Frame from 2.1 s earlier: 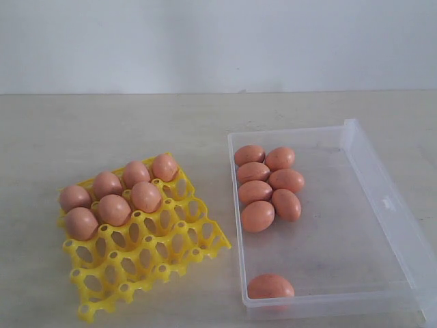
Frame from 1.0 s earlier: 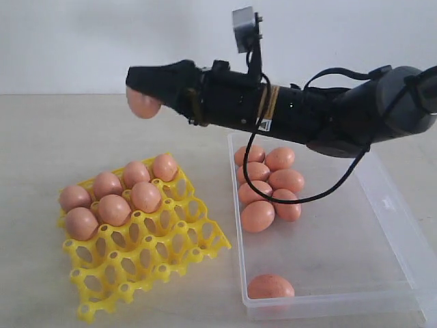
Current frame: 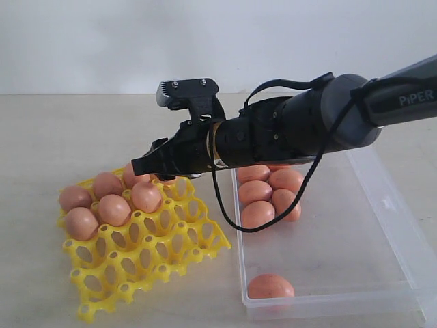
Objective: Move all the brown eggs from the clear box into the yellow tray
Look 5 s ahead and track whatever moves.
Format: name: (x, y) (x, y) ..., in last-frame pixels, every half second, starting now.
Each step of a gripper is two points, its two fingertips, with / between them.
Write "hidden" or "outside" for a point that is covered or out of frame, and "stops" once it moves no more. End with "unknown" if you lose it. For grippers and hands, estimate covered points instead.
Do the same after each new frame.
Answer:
brown egg: (164, 168) (169, 176) (166, 183) (169, 187) stops
robot's right gripper: (144, 163)/(167, 156) (149, 169)/(171, 163) (141, 178)/(162, 170) (146, 179)/(167, 170) (143, 181)/(170, 169) (142, 134)/(172, 124) (291, 70)/(330, 52) (347, 192)/(378, 172) (292, 196)/(319, 182) (270, 209)/(294, 195) (271, 211)/(291, 201)

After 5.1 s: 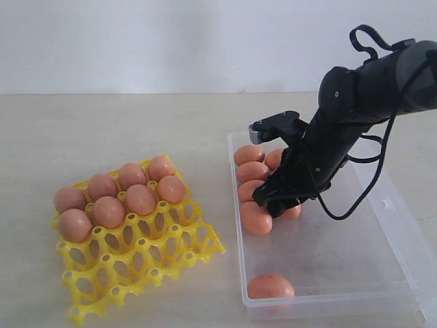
brown egg: (287, 204) (288, 200) (289, 159) (291, 92) hidden hidden (12, 65) hidden hidden hidden (67, 228)
robot's right gripper: (271, 211)/(291, 201) (273, 211)/(292, 200) (271, 166)/(292, 156) (259, 64)/(287, 57) (130, 48)/(161, 14) (111, 146)/(116, 107) (9, 90)/outside outside outside/(18, 55) (28, 249)/(54, 227) (47, 245)/(73, 225)

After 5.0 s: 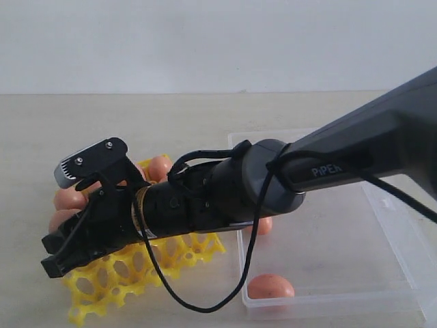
brown egg: (67, 228) (75, 245) (76, 249) stops
robot's right gripper: (47, 245)/(73, 225) (58, 260)/(83, 241) (52, 262)/(83, 241) (44, 251)/(81, 228) (7, 141)/(56, 116) (231, 95)/(272, 65) (273, 225)/(299, 192) (252, 226)/(274, 197) (248, 215)/(271, 191) (241, 237)/(264, 214) (242, 233)/(261, 217)

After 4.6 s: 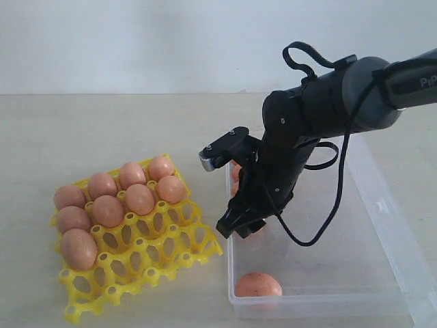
brown egg: (251, 218) (253, 214) (274, 161) (223, 67) (130, 127) (101, 202) (106, 218) (111, 219) (113, 226) (115, 233) (116, 236)
robot's right gripper: (241, 231)/(258, 215) (241, 227)/(262, 213) (259, 178)/(286, 169) (227, 34)/(252, 43) (93, 144)/(111, 146) (68, 246)/(93, 234) (86, 235)/(113, 223) (96, 235)/(122, 221) (92, 238)/(126, 219) (88, 234)/(125, 213) (258, 155)/(290, 122)

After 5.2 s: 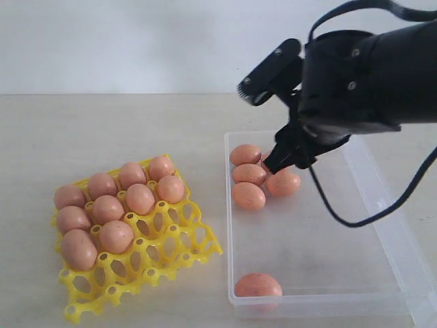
brown egg: (283, 183) (283, 183) (283, 183) (283, 183) (283, 183) (283, 183) (283, 184) (282, 184) (280, 184) (277, 184) (313, 111)
brown egg: (277, 160) (277, 160) (277, 160) (277, 160) (277, 160) (277, 160) (277, 162) (277, 163) hidden hidden (277, 173)
robot's right gripper: (297, 146)/(330, 117) (301, 182)/(313, 175) (291, 138)/(293, 122) (277, 187)/(277, 154) (275, 189)/(273, 157) (276, 200)/(273, 168) (276, 205)/(274, 183) (272, 205)/(279, 185) (271, 206)/(282, 189) (267, 180)/(285, 168) (277, 137)/(304, 134)

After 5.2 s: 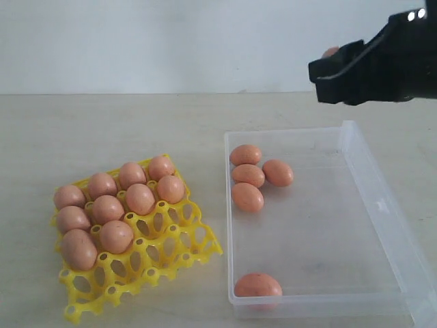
brown egg: (338, 63) (363, 97) (420, 14) (304, 85) (187, 157) (123, 200) (136, 201) (144, 205) (144, 213) (145, 221) (148, 223)
robot's right gripper: (313, 66)/(344, 54) (337, 117)/(353, 75) (392, 17)/outside outside (176, 95)/(189, 104) (99, 201)/(126, 187) (117, 210)/(142, 197) (121, 199)/(146, 187) (119, 207)/(143, 193) (117, 220)/(148, 204) (119, 147)/(154, 129)

